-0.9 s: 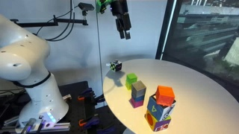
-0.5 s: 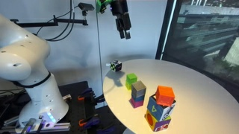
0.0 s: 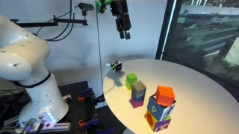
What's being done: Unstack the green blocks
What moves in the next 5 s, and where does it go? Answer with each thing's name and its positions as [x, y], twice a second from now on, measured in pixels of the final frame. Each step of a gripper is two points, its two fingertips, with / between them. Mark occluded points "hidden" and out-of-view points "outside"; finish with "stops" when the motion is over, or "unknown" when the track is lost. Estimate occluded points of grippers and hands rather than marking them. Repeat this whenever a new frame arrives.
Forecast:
gripper: [128, 39]/[123, 39] [129, 43]/[124, 42] [131, 51]/[126, 47] [129, 59]/[124, 54] [129, 61]/[124, 56] [129, 65]/[124, 59] [131, 72]/[127, 65] [132, 78]/[127, 71] [132, 82]/[127, 75] [131, 83]/[128, 78] [130, 81]/[127, 76]

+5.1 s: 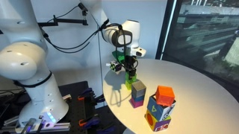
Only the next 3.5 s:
green block: [131, 77] [128, 74] [125, 74] [124, 79] [124, 80] stops
gripper: [130, 80]/[127, 76] [127, 77]/[125, 73] [124, 76]/[121, 73] [124, 79]/[121, 75] [126, 78]/[122, 73] [123, 76]/[119, 71] [120, 71]/[117, 66] [121, 65]/[118, 60]

